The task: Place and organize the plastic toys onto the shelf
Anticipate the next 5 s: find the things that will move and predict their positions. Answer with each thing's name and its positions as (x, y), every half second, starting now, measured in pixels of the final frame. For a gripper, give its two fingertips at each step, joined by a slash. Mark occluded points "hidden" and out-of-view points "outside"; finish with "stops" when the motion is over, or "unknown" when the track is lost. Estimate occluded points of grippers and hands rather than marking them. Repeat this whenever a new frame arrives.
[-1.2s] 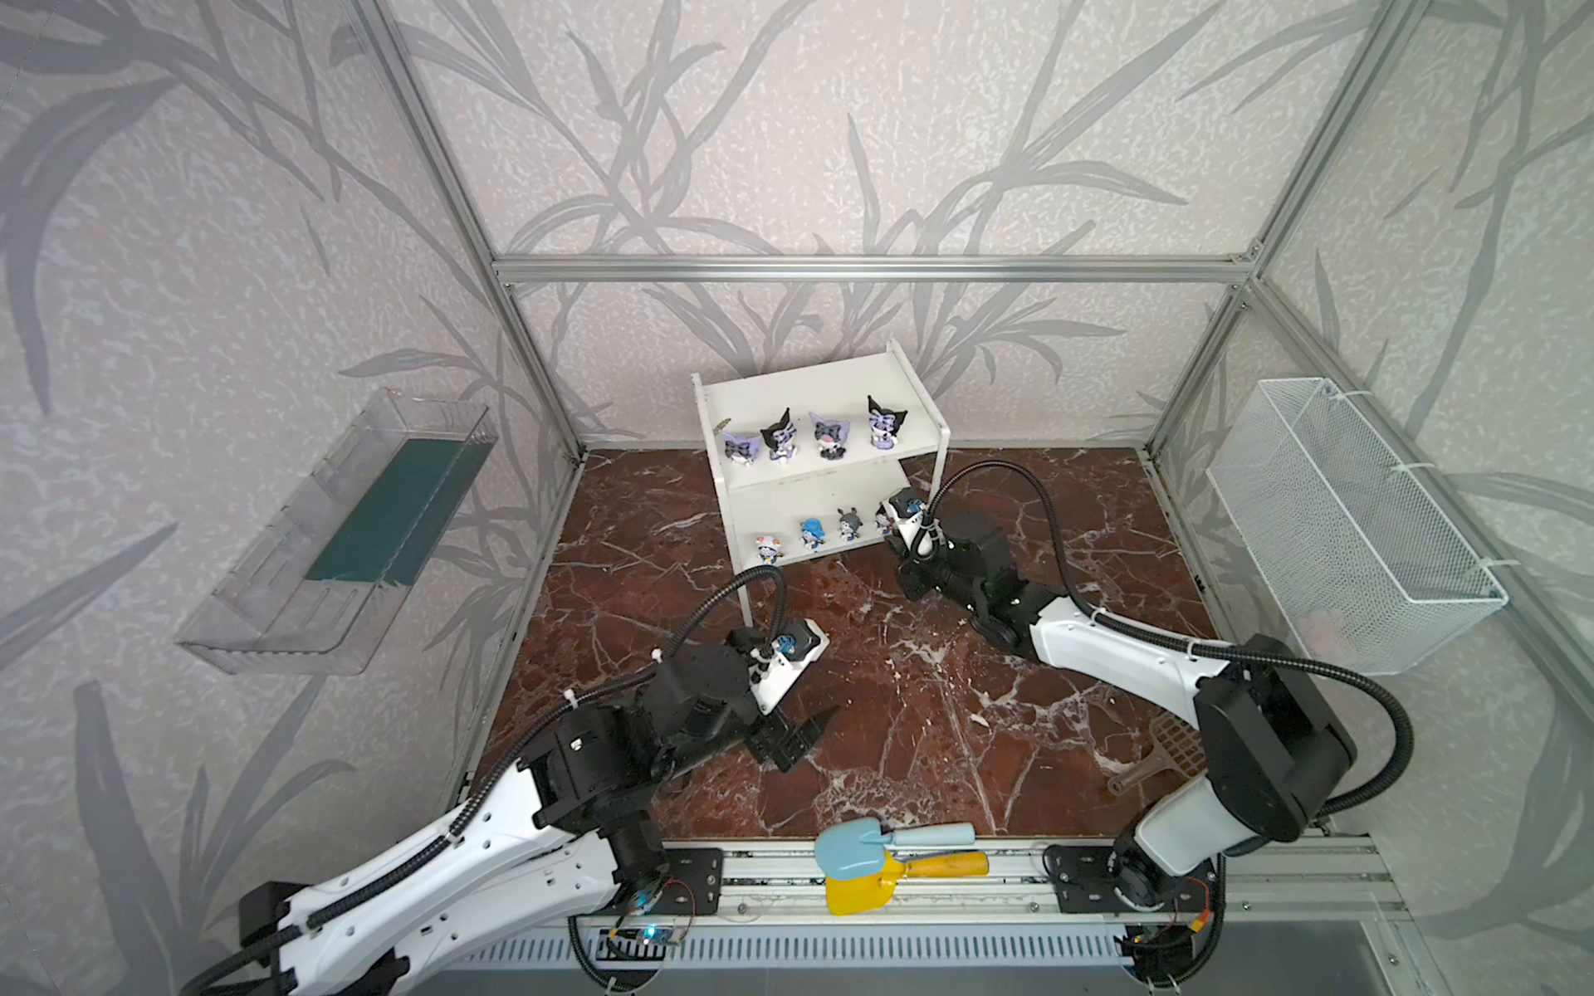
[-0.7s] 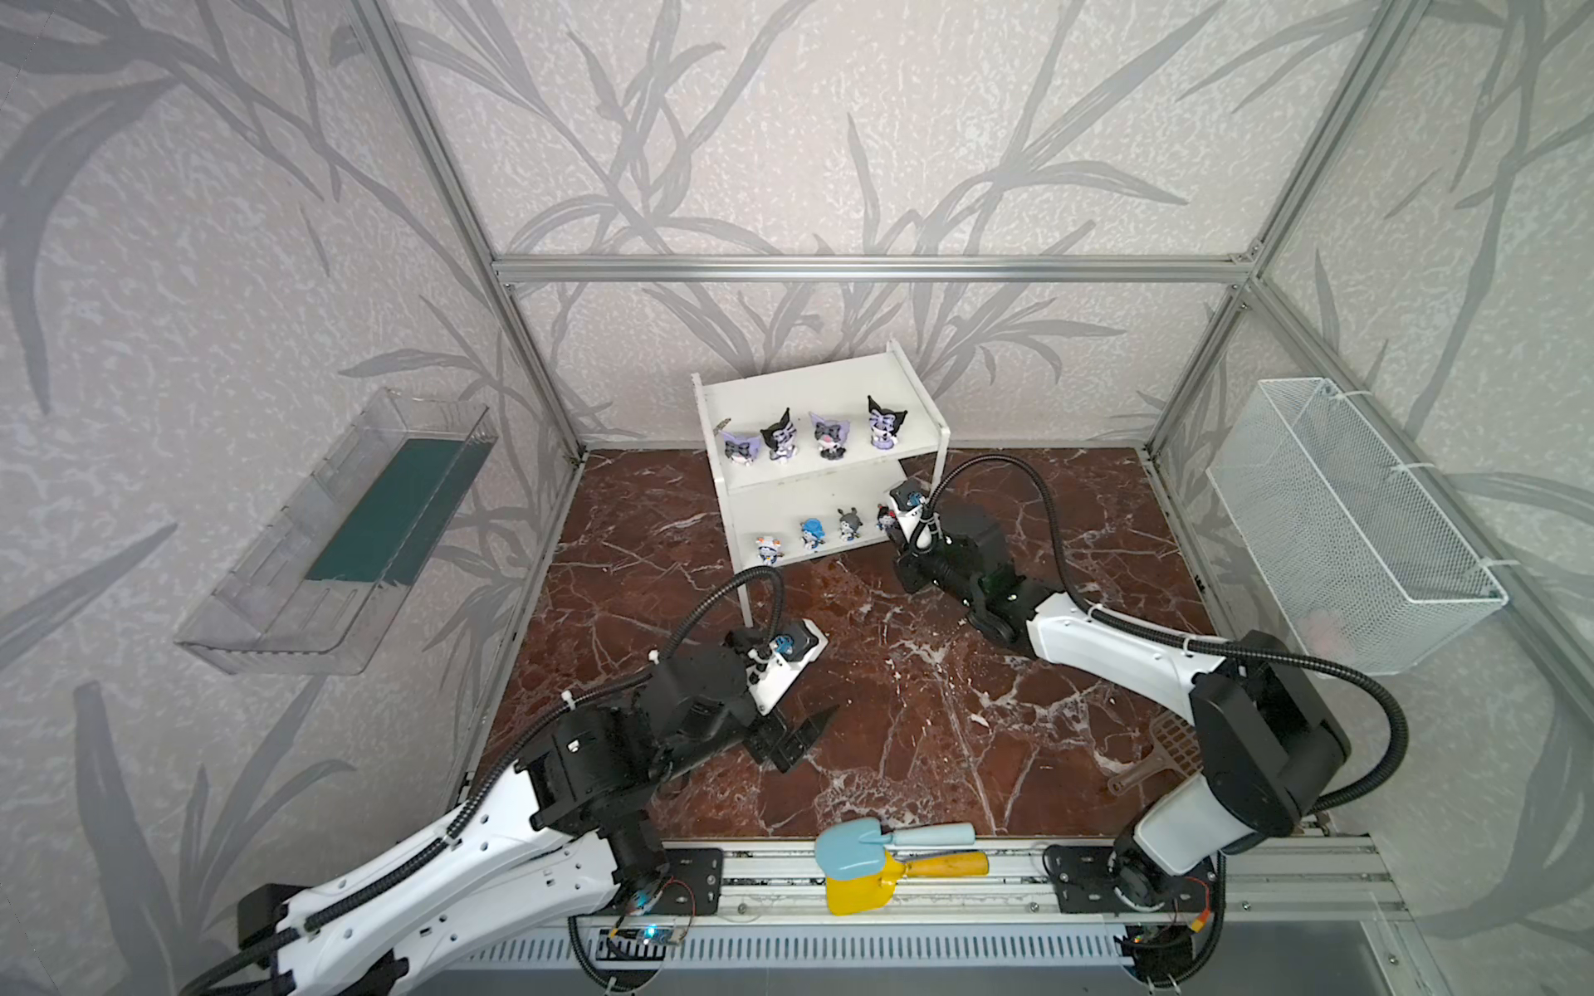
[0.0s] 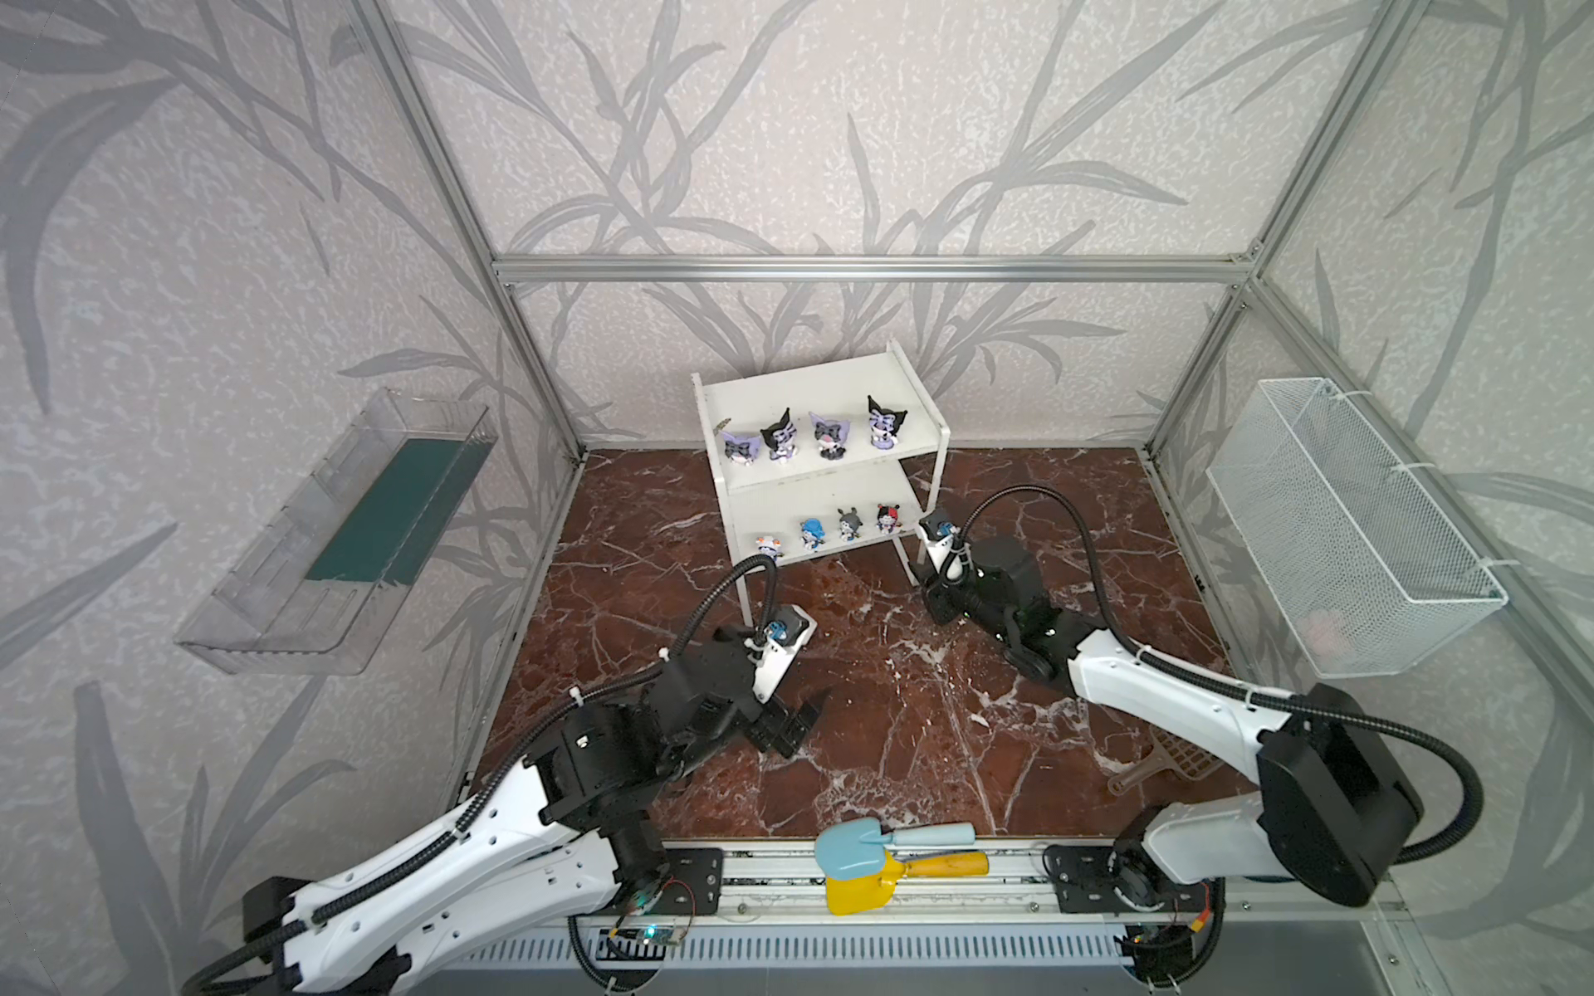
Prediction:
left gripper: (770, 670)/(824, 697) (700, 631)/(753, 638) (633, 580)/(684, 580) (622, 570)/(676, 570) (630, 580)/(688, 580) stops
right gripper: (909, 560)/(941, 545) (955, 593)/(993, 574) (1000, 589)/(1037, 571) (1017, 594)/(1056, 580) stops

